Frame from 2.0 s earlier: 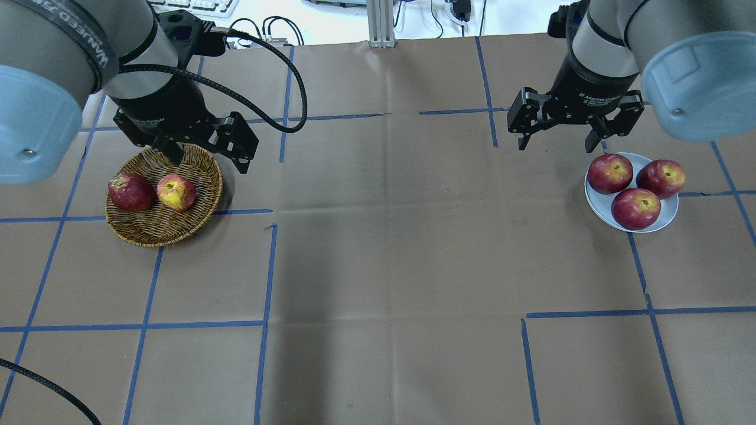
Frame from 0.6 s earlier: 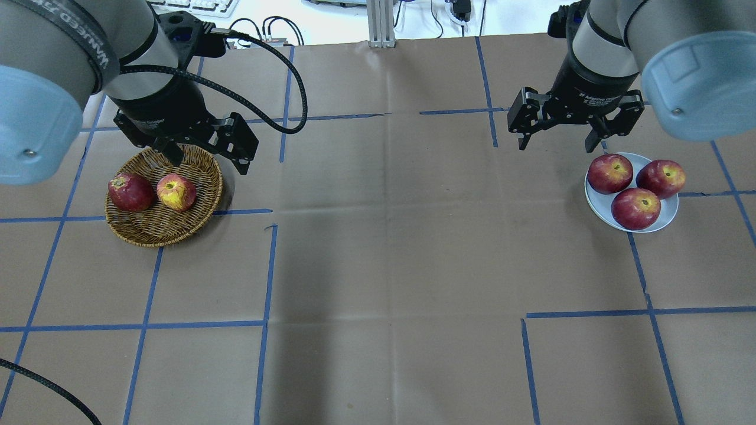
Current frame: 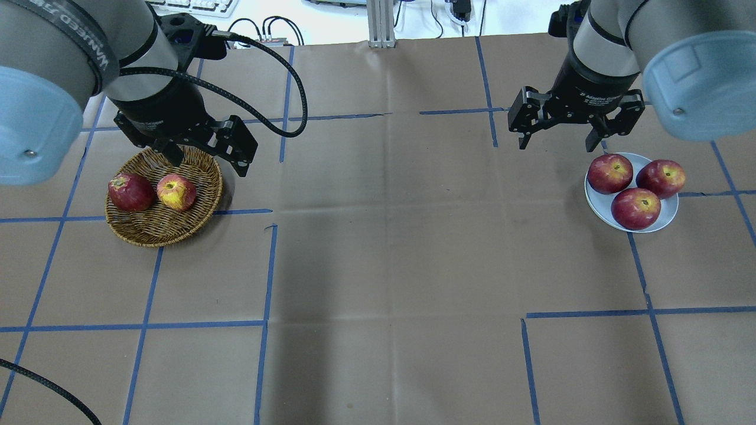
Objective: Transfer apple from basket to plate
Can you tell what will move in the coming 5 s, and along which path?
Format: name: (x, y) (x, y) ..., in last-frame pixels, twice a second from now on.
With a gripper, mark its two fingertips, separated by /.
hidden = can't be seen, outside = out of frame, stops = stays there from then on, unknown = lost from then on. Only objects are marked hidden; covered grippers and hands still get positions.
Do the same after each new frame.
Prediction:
red-yellow apple: (176, 191) (176, 191) (176, 191) (176, 191) (176, 191) (175, 192) (173, 193) (187, 188) (222, 170) (291, 175) (349, 183)
robot's left gripper: (183, 163)/(242, 171) (154, 169)/(208, 178) (129, 169)/(176, 179) (141, 164)/(183, 172) (148, 166)/(188, 173) (146, 182)/(184, 187) (152, 189)/(188, 193) (167, 192)/(189, 194) (197, 167)/(221, 168) (279, 174)/(304, 173) (350, 186)/(374, 184)

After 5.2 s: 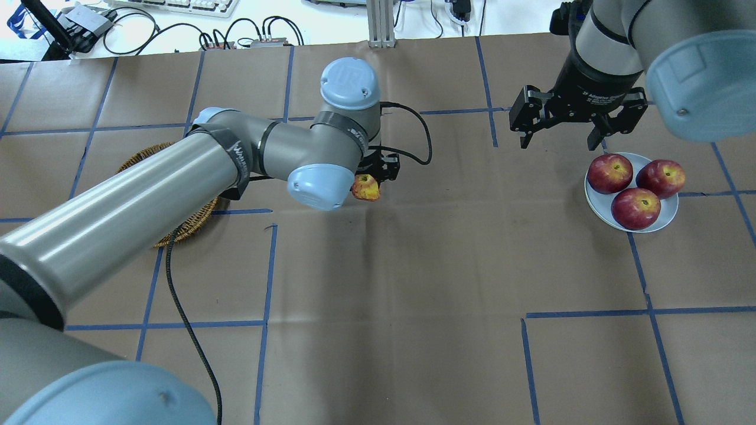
red-yellow apple: (365, 185) (394, 190) (393, 190) (393, 190) (393, 190) (393, 190) (393, 190) (393, 190) (393, 190) (394, 189) (401, 181)
robot's left gripper: (365, 186)/(389, 184) (378, 193)/(402, 191) (372, 192)/(408, 190) (343, 172)/(390, 172) (254, 161)/(312, 164) (180, 164)/(244, 168) (176, 173)/(240, 175) (179, 169)/(242, 171) (183, 161)/(244, 162) (189, 153)/(248, 154) (188, 135)/(248, 136)
robot's right gripper: (526, 143)/(587, 145) (526, 143)/(587, 145) (528, 141)/(590, 143) (530, 137)/(592, 139) (527, 135)/(589, 137) (484, 131)/(543, 132) (390, 139)/(440, 141) (374, 166)/(418, 166) (376, 177)/(417, 178) (380, 182)/(412, 183) (387, 175)/(409, 175)

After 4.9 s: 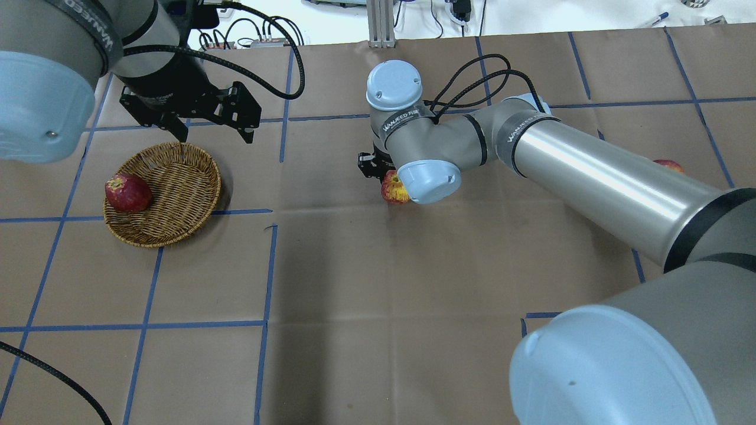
red-yellow apple: (397, 187) (415, 164) (516, 131) (625, 131) (657, 147) (658, 158) (652, 168) stops
robot's right gripper: (386, 179)/(408, 179) (407, 153)/(430, 152) (513, 124)/(539, 120) (613, 127)/(639, 119) (637, 146)/(660, 139) (637, 159)/(659, 153) (632, 165)/(653, 159) (631, 165)/(658, 158) (638, 144)/(680, 132) (635, 108)/(685, 97) (570, 116)/(630, 112)

